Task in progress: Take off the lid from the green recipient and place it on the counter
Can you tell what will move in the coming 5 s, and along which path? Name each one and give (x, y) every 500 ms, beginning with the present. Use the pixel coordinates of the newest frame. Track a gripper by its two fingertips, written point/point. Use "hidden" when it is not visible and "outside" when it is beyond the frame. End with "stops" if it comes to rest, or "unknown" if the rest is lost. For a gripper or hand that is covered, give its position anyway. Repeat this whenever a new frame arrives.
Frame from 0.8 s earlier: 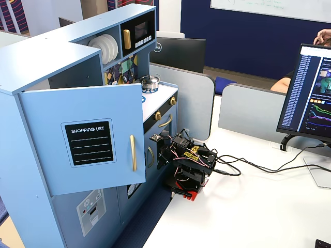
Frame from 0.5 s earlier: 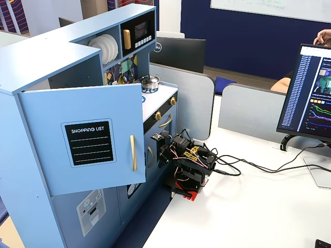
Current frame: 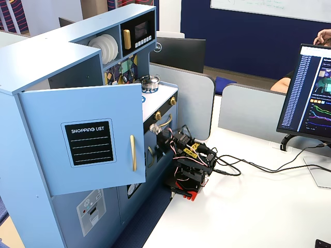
green lid: hidden hidden hidden hidden hidden hidden (139, 83) (141, 90) (143, 98) (144, 102) (144, 102)
robot gripper: (154, 156)/(157, 160) (140, 130)/(143, 133) (129, 108)/(133, 109) (126, 102)/(131, 105) (129, 101)/(131, 103) (137, 91)/(139, 94) (143, 85)/(145, 88) (144, 92)/(147, 94) (144, 99)/(149, 101) (143, 96)/(151, 100) (147, 133)/(157, 137)

